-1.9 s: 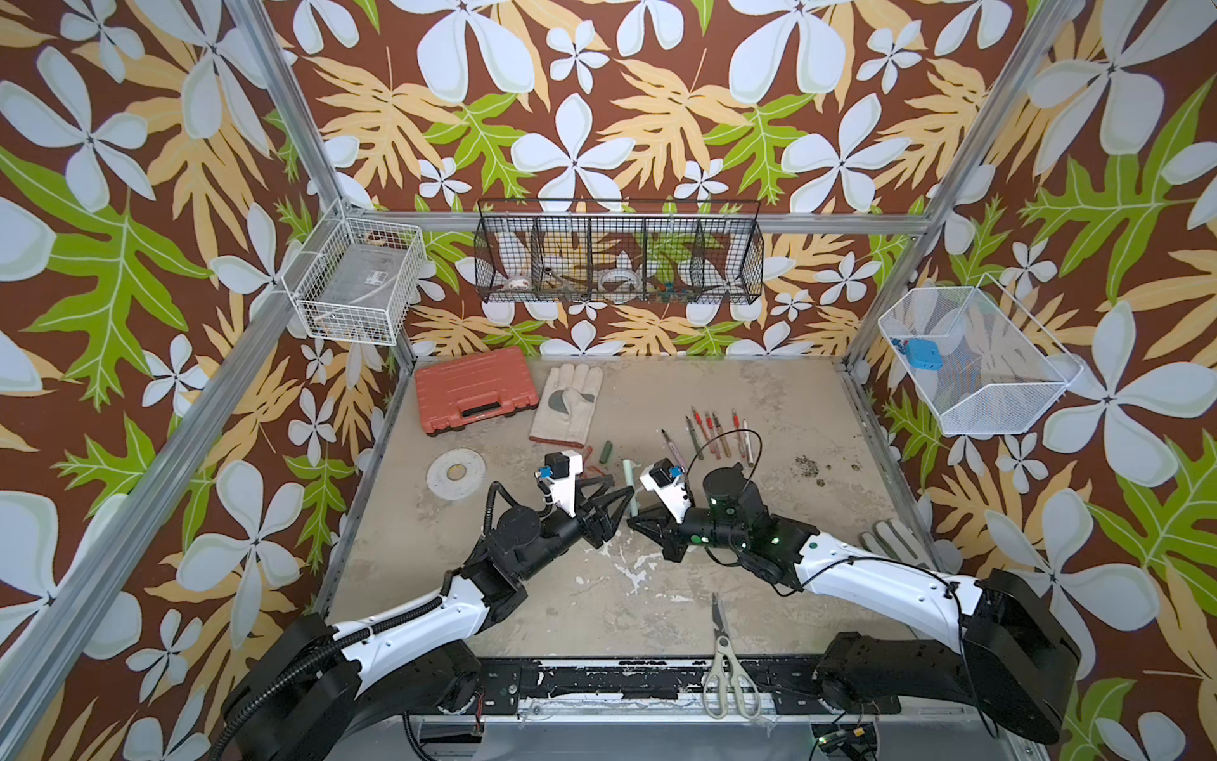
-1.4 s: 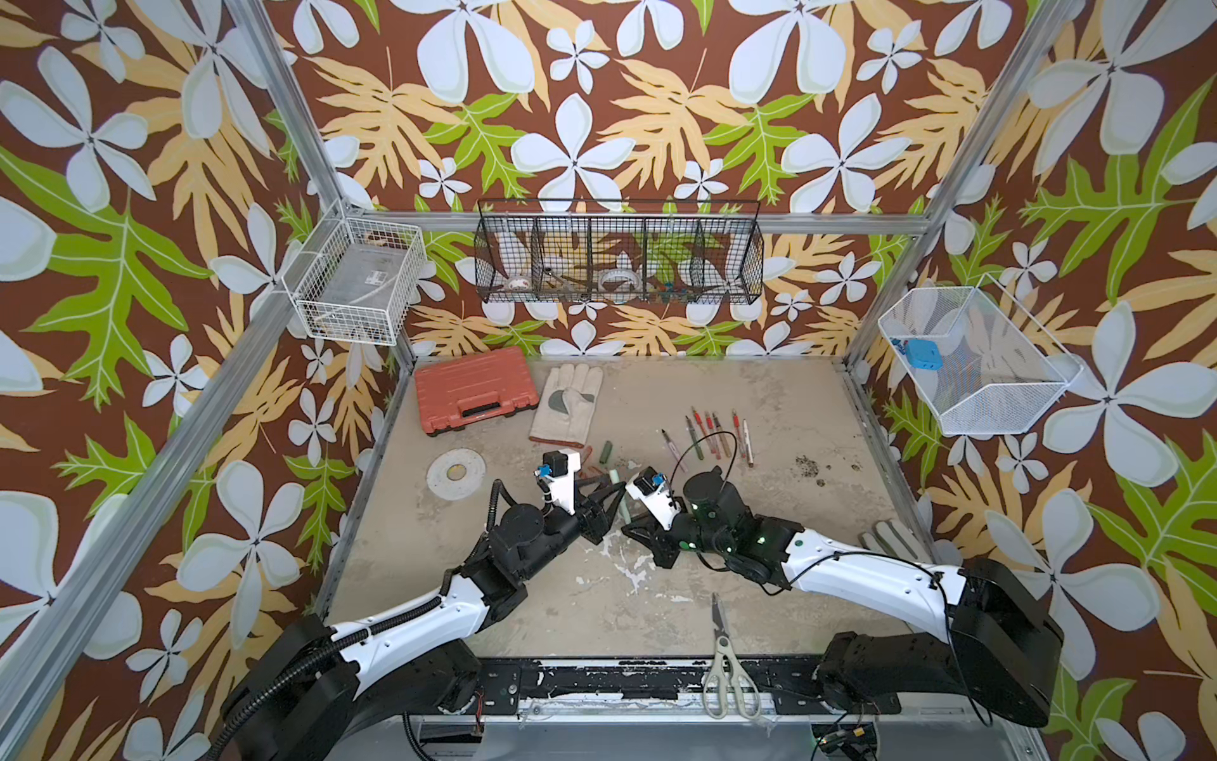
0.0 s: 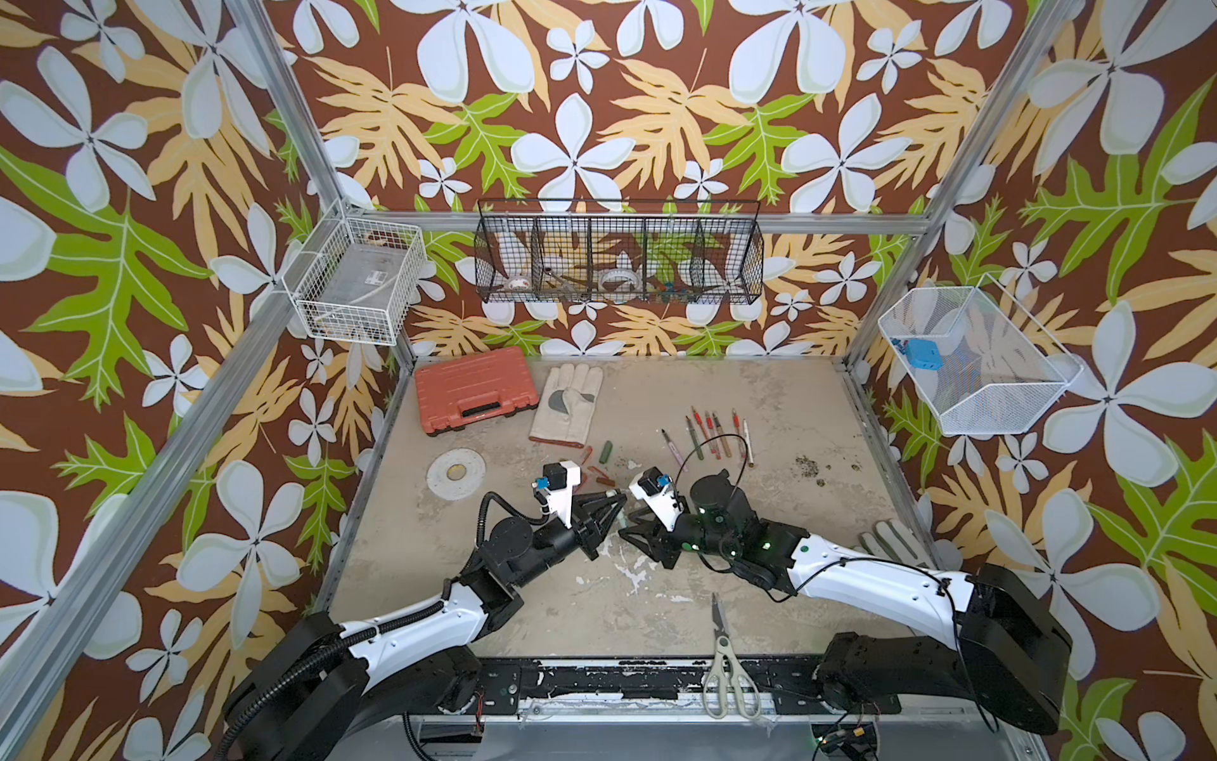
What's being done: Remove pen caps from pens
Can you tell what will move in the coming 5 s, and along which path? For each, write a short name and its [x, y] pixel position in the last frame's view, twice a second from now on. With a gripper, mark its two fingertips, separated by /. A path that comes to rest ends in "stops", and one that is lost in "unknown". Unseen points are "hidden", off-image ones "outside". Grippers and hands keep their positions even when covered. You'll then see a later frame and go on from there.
light green pen: [622, 516] [620, 517] [623, 515] [624, 514] [621, 515] [617, 516] [611, 518] [610, 526] [615, 535] [634, 521] [663, 497]
light green pen cap: [614, 497] [612, 498] [616, 496] [618, 495] [615, 497] [604, 496] [594, 495] [582, 490] [565, 478] stops
robot's left gripper: [621, 494]/[625, 497] [620, 495]/[624, 498] [619, 491]/[632, 502] [623, 493]/[632, 501] [624, 494]/[631, 500] [620, 495]/[624, 498] [608, 494]/[611, 497] [600, 493]/[603, 495] [579, 476]/[583, 478] stops
robot's right gripper: [619, 533]/[628, 519] [618, 532]/[619, 530] [620, 526]/[622, 524] [621, 525]/[622, 523] [619, 531]/[620, 529] [618, 530]/[619, 528] [611, 532]/[612, 530] [608, 529]/[609, 527] [619, 546]/[620, 545] [630, 536]/[631, 534] [661, 508]/[663, 507]

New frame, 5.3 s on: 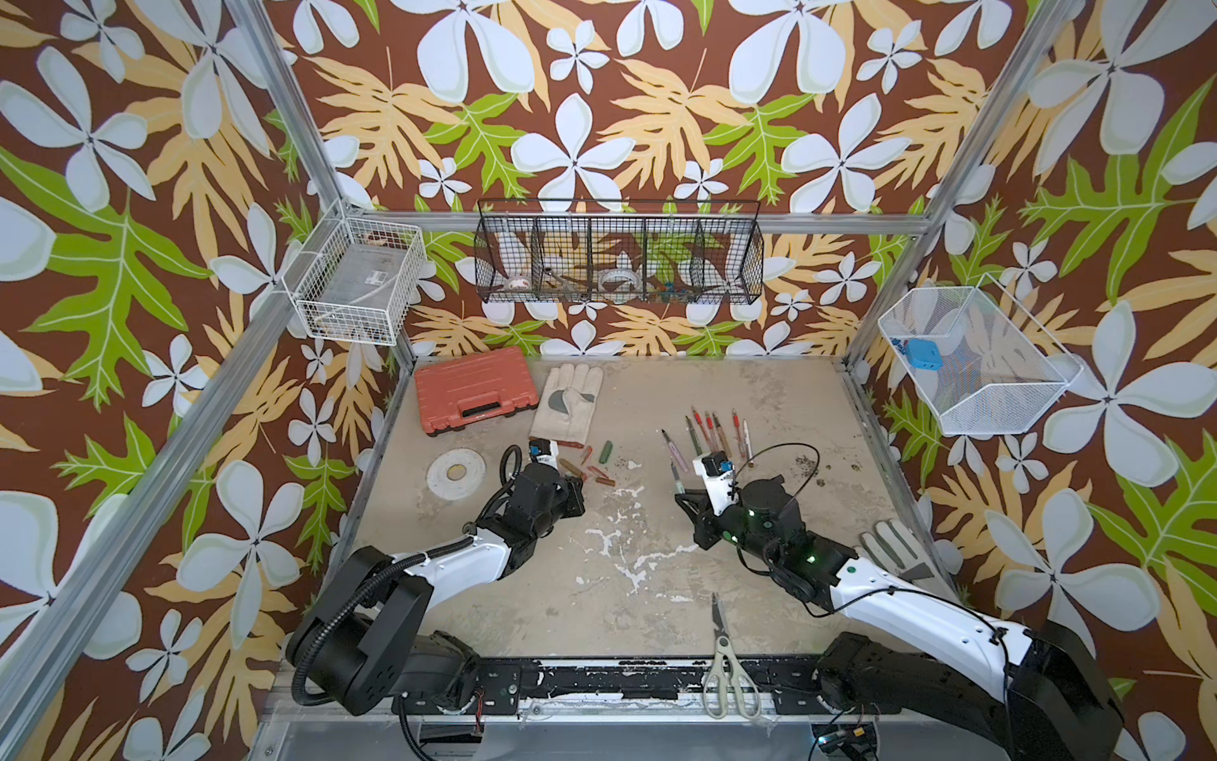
light green pen: [679, 483] [690, 485] [693, 485] [693, 484] [694, 483] [694, 482] [693, 482] [691, 483] [684, 492] [674, 507] [664, 521]
robot's left gripper: [575, 483]/[581, 482] [576, 496]/[582, 495] [577, 498]/[582, 497] [566, 495]/[584, 491] [558, 490]/[580, 487] [581, 486]/[603, 490] [577, 484]/[600, 488] [577, 484]/[600, 488] [572, 481]/[595, 485] [569, 480]/[592, 483] [522, 468]/[567, 463]
robot's right gripper: [676, 497]/[678, 496] [688, 492]/[690, 491] [689, 492]/[690, 491] [691, 492]/[692, 491] [689, 491]/[691, 491] [694, 486]/[696, 485] [695, 489]/[697, 489] [694, 495]/[696, 494] [691, 494]/[703, 492] [695, 487]/[718, 484] [727, 457]/[775, 455]

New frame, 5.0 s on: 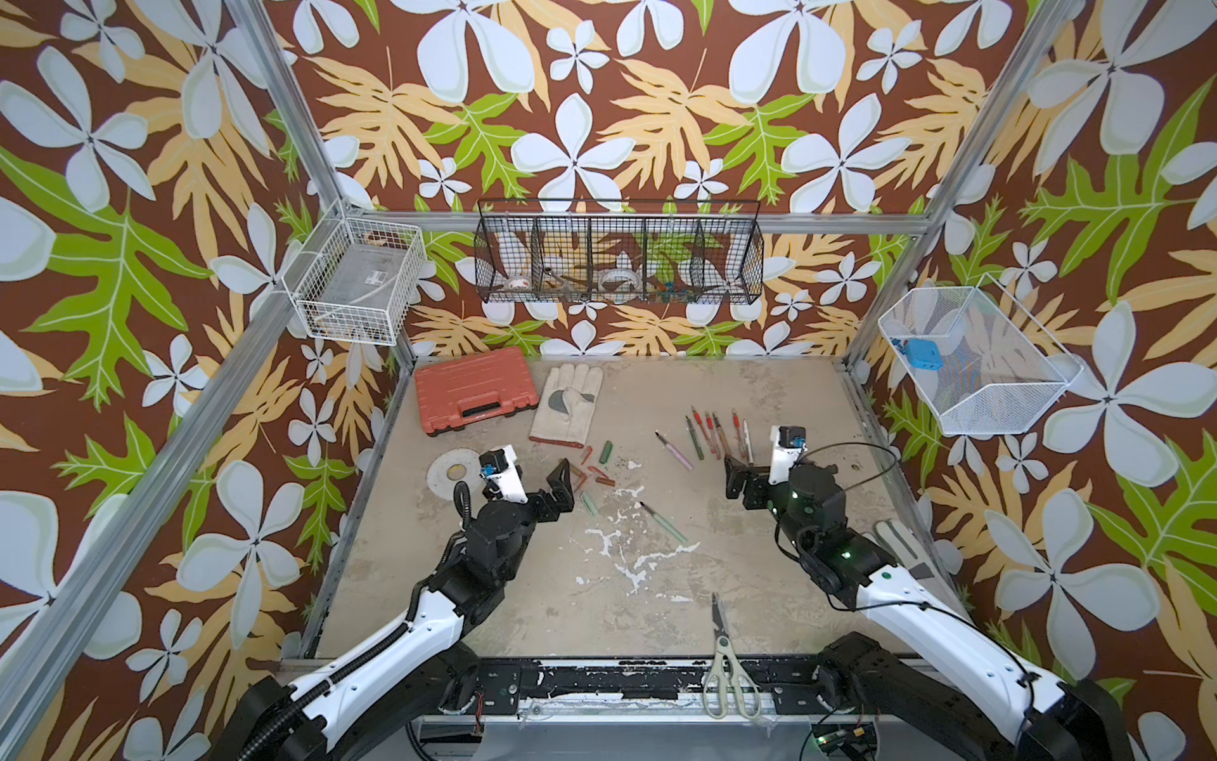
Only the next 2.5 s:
light green pen: [664, 521] [652, 535] [641, 546] stops
robot's left gripper: [522, 468]/[567, 463] [443, 491]/[496, 474] [427, 496]/[477, 477] [444, 479]/[493, 468] [457, 466]/[505, 461] [457, 468]/[505, 462]
robot's right gripper: [727, 457]/[775, 455] [777, 447]/[829, 456] [773, 461]/[823, 466] [781, 468]/[830, 472] [774, 460]/[822, 462] [769, 460]/[817, 460]

